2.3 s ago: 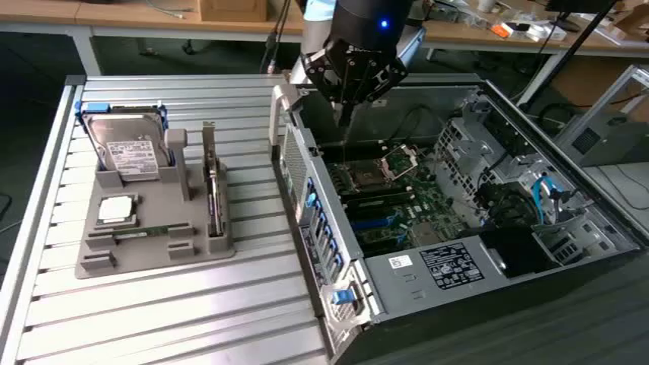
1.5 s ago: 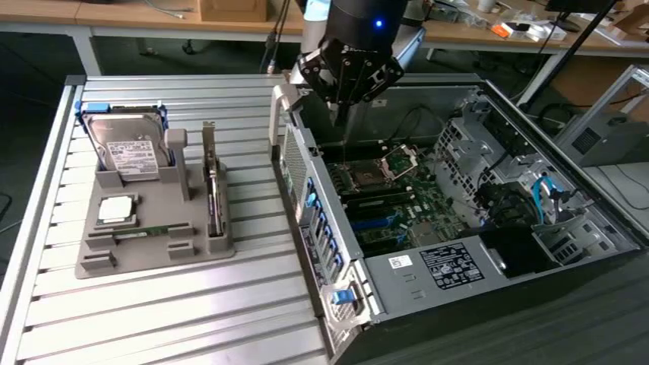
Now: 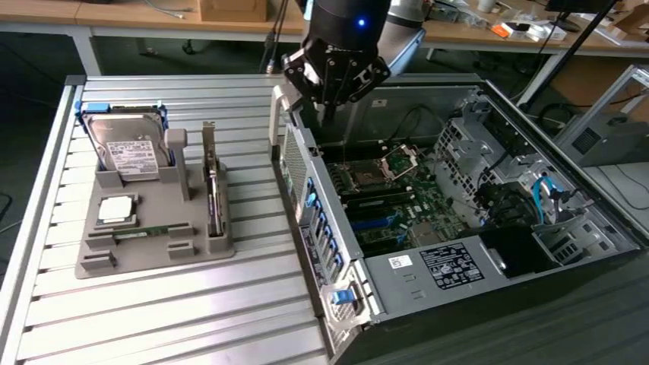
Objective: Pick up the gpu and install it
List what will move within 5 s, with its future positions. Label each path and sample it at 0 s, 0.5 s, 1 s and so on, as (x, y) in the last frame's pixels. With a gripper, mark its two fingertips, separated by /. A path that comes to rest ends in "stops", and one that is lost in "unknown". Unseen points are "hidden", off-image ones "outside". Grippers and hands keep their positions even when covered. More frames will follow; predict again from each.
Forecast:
gripper: (325, 122)/(324, 122) (322, 122)/(321, 122) (319, 122)/(319, 122) (317, 122)/(317, 122) (316, 122)/(315, 122) (314, 122)/(314, 122) (312, 122)/(311, 122) (310, 123)/(310, 123) (308, 123)/(308, 123) (305, 123)/(304, 123) (301, 123)/(300, 123)

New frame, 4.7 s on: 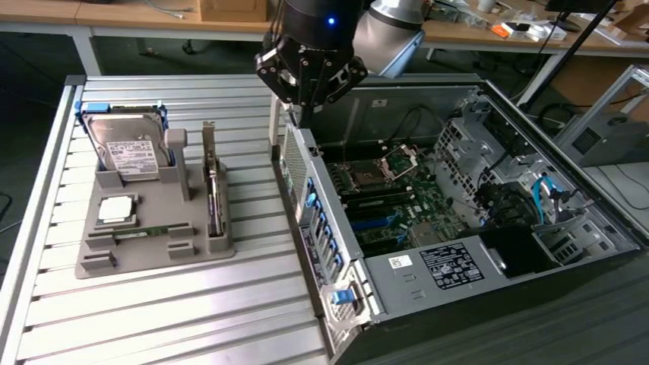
gripper: (303, 123)/(303, 123) (299, 123)/(299, 123) (294, 123)/(294, 123) (290, 124)/(289, 124) (286, 124)/(285, 124) (282, 124)/(282, 124) (278, 124)/(277, 124) (274, 124)/(273, 124) (270, 125)/(269, 125) (266, 125)/(265, 125) (261, 125)/(261, 125)

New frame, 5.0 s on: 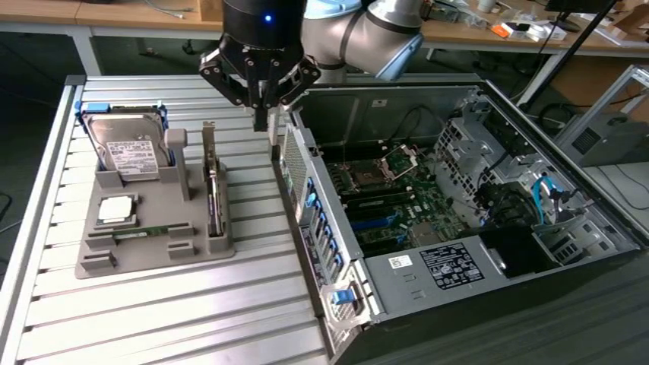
gripper: (261, 125)/(261, 125) (256, 125)/(255, 125) (251, 126)/(250, 126) (246, 126)/(246, 126) (242, 126)/(241, 126) (239, 126)/(239, 126) (239, 126)/(239, 126) (239, 126)/(239, 126) (241, 126)/(236, 126) (249, 126)/(228, 126) (252, 126)/(225, 126)

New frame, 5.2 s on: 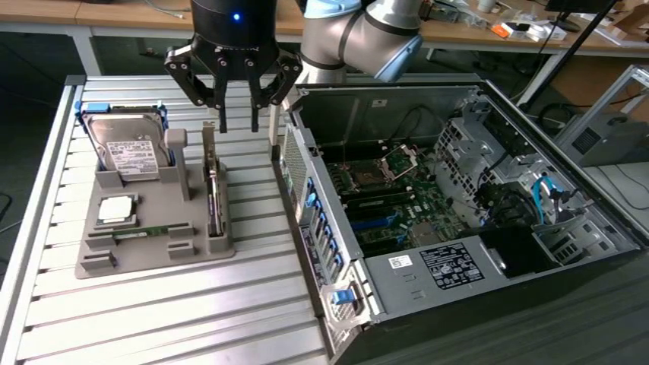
gripper: (252, 126)/(225, 126) (252, 126)/(225, 126) (255, 125)/(222, 126) (257, 125)/(219, 125) (257, 125)/(219, 125) (255, 126)/(217, 127) (254, 128)/(216, 129) (253, 129)/(215, 130) (252, 131)/(214, 132) stops

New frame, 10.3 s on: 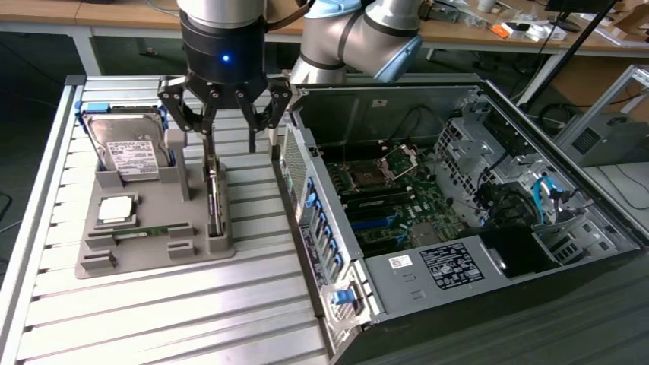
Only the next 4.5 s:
gripper: (249, 146)/(213, 147) (248, 147)/(212, 148) (248, 147)/(212, 148) (248, 147)/(212, 148) (246, 149)/(211, 150) (244, 152)/(209, 153) (243, 154)/(208, 156) (242, 157)/(207, 158) stops

